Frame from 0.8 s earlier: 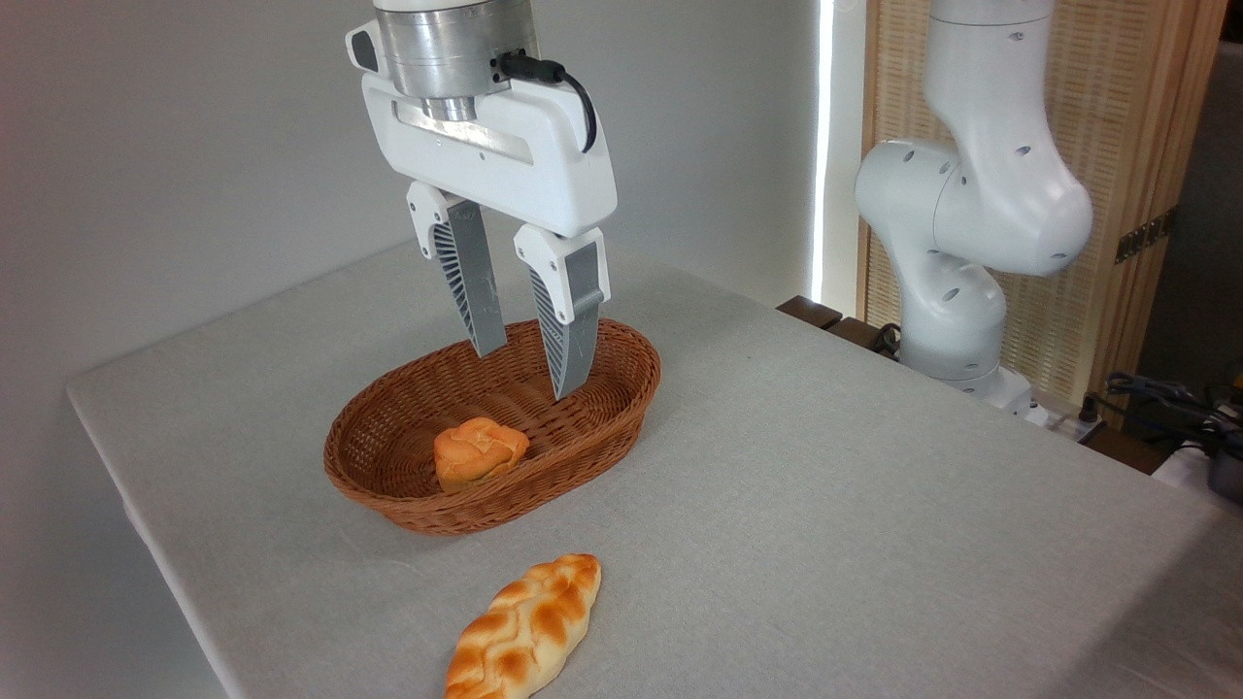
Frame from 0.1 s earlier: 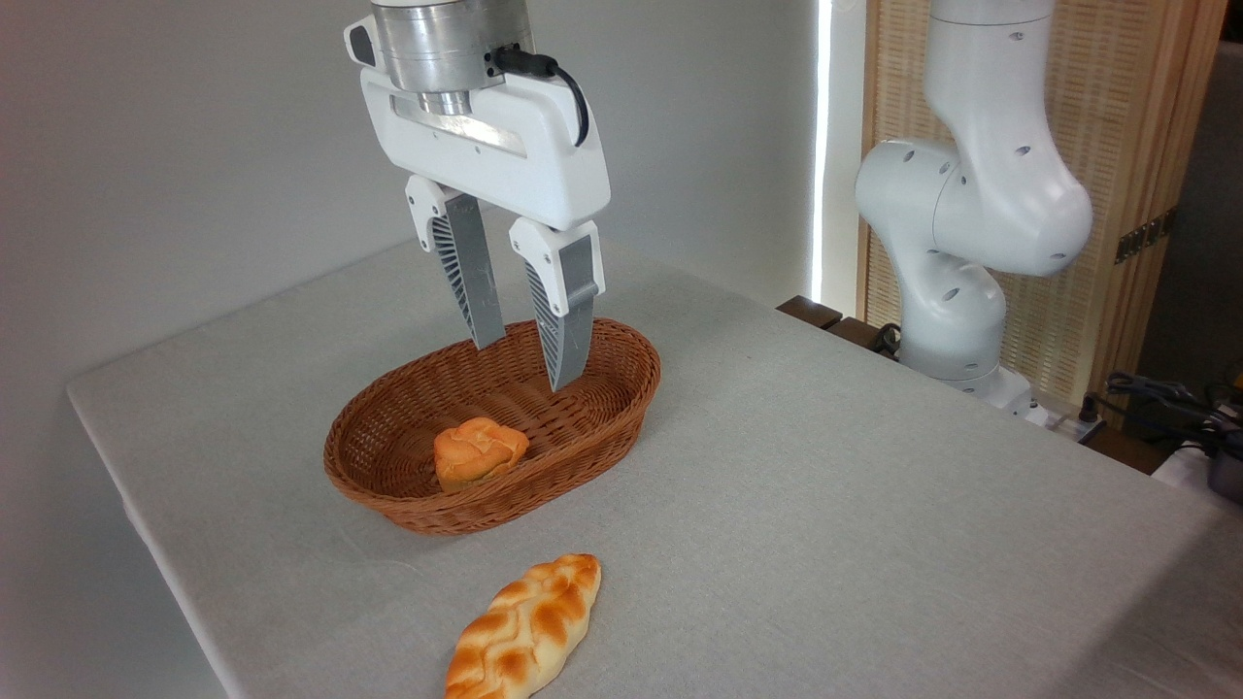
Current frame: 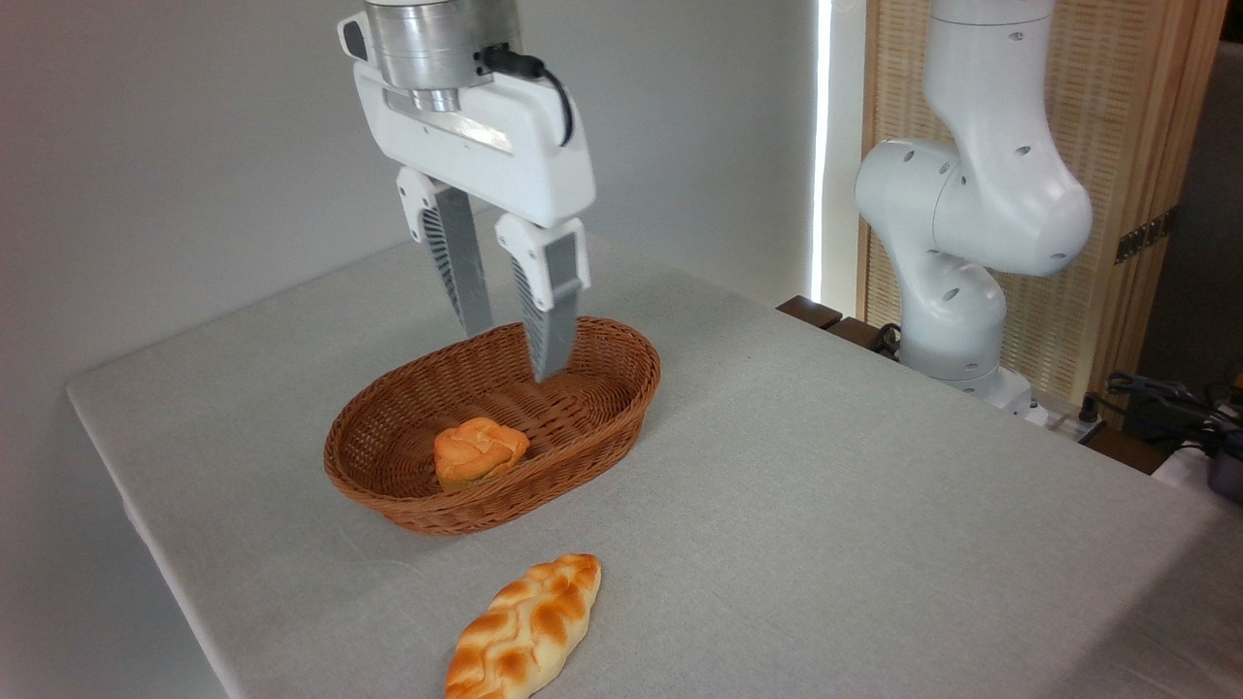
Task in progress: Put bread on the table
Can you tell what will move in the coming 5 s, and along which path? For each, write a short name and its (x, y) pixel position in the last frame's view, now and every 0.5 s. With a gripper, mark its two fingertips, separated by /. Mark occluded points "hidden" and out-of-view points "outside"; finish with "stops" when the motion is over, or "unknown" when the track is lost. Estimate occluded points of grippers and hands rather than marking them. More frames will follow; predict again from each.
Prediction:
orange muffin-shaped bread: (480, 456) (480, 456) (480, 458) (480, 458) (480, 458) (493, 428) (544, 431) (634, 476) (695, 529) (703, 554) (696, 552)
robot gripper: (478, 332)/(550, 379) (400, 330)/(439, 379) (451, 402)/(486, 449) (463, 425)/(487, 463) (476, 449)/(488, 478) (488, 417)/(499, 440) (537, 419)/(551, 437) (625, 463)/(642, 481) (669, 490)/(702, 526) (632, 449)/(684, 508) (565, 376)/(621, 432)

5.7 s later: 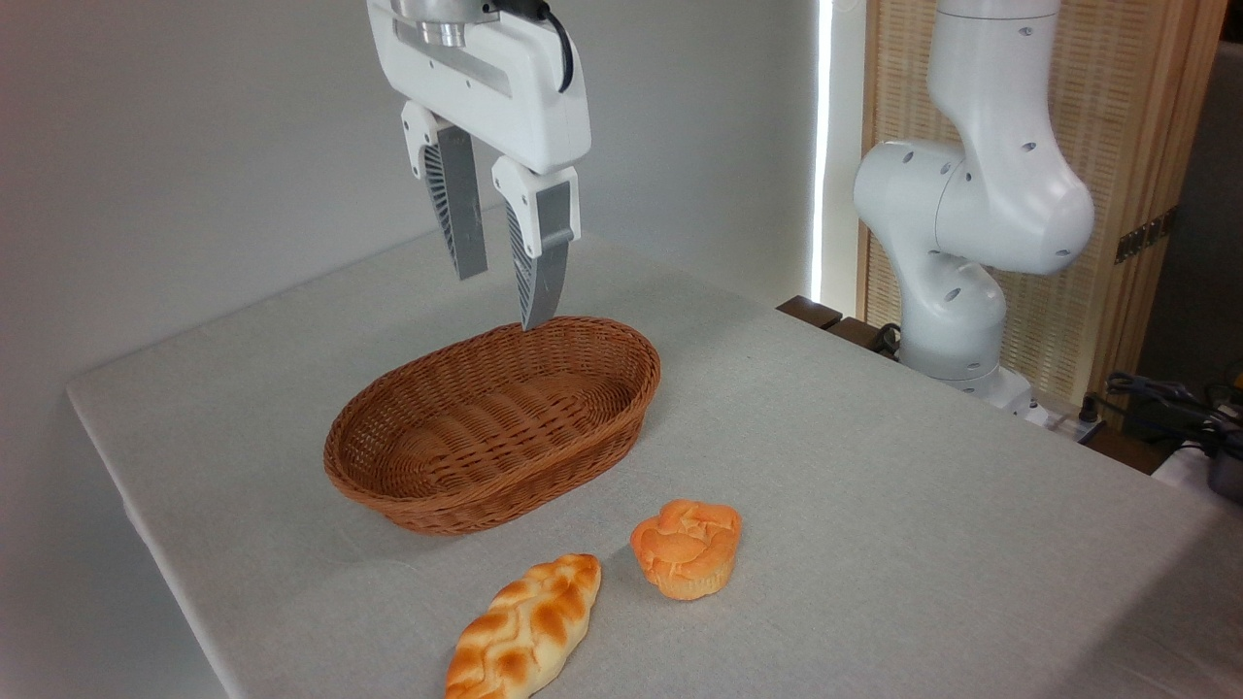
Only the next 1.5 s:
robot gripper: (472, 274)/(534, 326) (482, 308)/(543, 355) (481, 304)/(541, 351) (478, 301)/(536, 348)

